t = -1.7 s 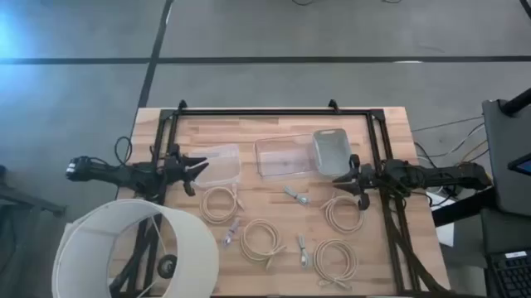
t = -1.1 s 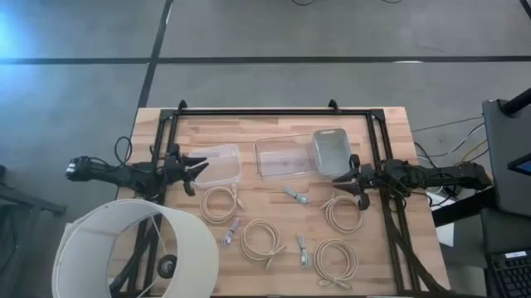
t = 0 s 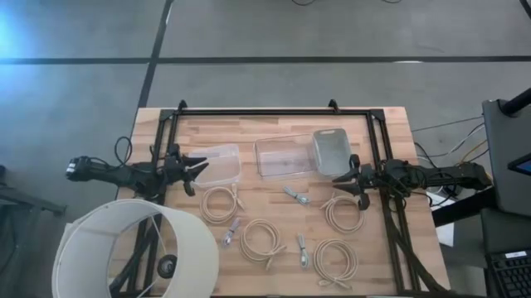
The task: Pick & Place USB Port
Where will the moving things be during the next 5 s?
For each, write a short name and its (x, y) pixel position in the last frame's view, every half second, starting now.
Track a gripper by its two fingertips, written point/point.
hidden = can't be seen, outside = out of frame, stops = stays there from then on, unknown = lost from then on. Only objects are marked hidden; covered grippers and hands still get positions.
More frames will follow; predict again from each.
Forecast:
robot's left gripper: (207, 160)/(208, 164) (207, 160)/(208, 164) (207, 160)/(208, 164) (207, 160)/(208, 164) (207, 160)/(208, 164) (207, 160)/(208, 164) (207, 160)/(208, 164) (207, 160)/(208, 164) (207, 160)/(208, 164) (207, 160)/(208, 164) (211, 182)/(211, 186)

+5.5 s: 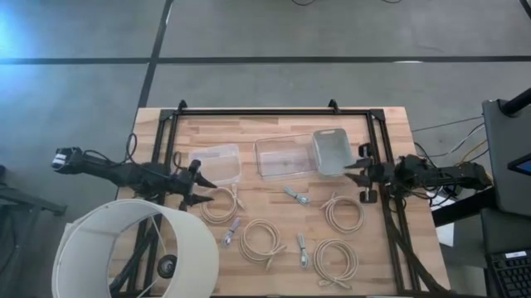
beige coiled cable: (221, 204) (221, 204) (221, 204) (219, 204) (216, 192) (214, 165) (209, 156) stops
robot's left gripper: (218, 188)/(215, 199) (222, 200)/(220, 209) (219, 211)/(216, 220) (217, 215)/(215, 223) (222, 219)/(222, 219) (220, 182)/(220, 183) (212, 163)/(212, 164) (211, 163)/(212, 166) (215, 158)/(218, 166) (234, 169)/(235, 178) (248, 195)/(247, 204)
robot's right gripper: (344, 171)/(344, 167) (335, 168)/(336, 157) (309, 181)/(308, 170) (303, 186)/(302, 176) (300, 184)/(300, 172) stops

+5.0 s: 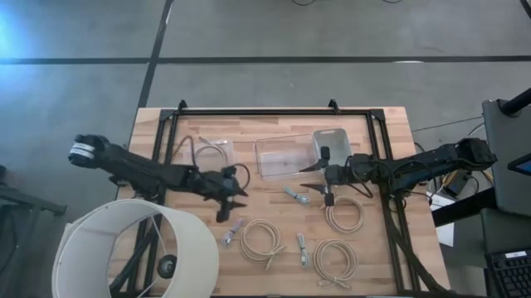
beige coiled cable: (261, 242) (261, 242) (261, 242) (256, 227) (251, 212) (233, 177) (217, 157) (210, 156) (207, 158) stops
robot's left gripper: (248, 195)/(247, 204) (258, 214)/(257, 223) (259, 218)/(259, 226) (259, 221)/(259, 222) (252, 190)/(252, 192) (226, 157)/(227, 158) (204, 141)/(205, 142) (193, 142)/(195, 143) (193, 148)/(195, 149) (193, 151)/(196, 153) (197, 148)/(205, 153)

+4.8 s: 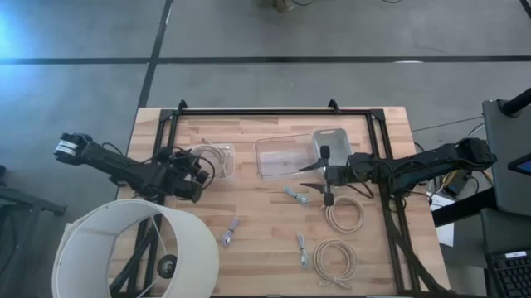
beige coiled cable: (344, 214) (344, 214) (344, 214) (344, 214) (344, 214) (344, 214) (344, 214) (337, 216) (320, 191) (300, 159) (295, 150)
robot's left gripper: (193, 150)/(200, 154) (213, 151)/(221, 158) (233, 169)/(237, 179) (252, 183)/(253, 193) stops
robot's right gripper: (299, 183)/(299, 171) (299, 183)/(299, 171) (300, 184)/(299, 174) (293, 198)/(292, 189) (317, 207)/(318, 198) (335, 204)/(337, 195) (345, 202)/(348, 195) (346, 203)/(346, 203) (322, 198)/(322, 198) (308, 141)/(309, 141) (304, 138)/(305, 137)

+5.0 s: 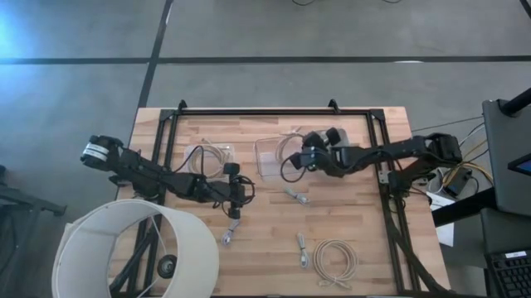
beige coiled cable: (295, 150) (299, 155) (297, 156) (295, 157) (293, 158) (290, 159) (286, 160) stops
robot's right gripper: (304, 138)/(305, 137) (308, 141)/(308, 141) (307, 142)/(309, 141) (305, 143)/(309, 140) (293, 144)/(299, 138) (297, 146)/(303, 141) (295, 148)/(301, 143) (287, 182)/(290, 174) (324, 249)/(325, 240) (339, 250)/(340, 242) (331, 243)/(333, 233)

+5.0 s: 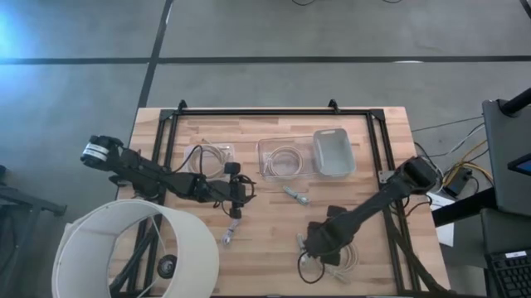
beige coiled cable: (336, 257) (337, 257) (322, 252) (301, 218) (284, 169) (279, 152) (275, 150) (280, 151) (282, 152) (282, 154) (287, 166)
robot's right gripper: (331, 243)/(333, 233) (333, 241)/(334, 232) (323, 238)/(323, 237) (301, 197)/(301, 195) (293, 141)/(294, 140) (290, 137)/(291, 136) (288, 133)/(289, 132) (297, 139)/(297, 138) (296, 142)/(298, 137) (296, 149)/(299, 142) (295, 163)/(298, 155)

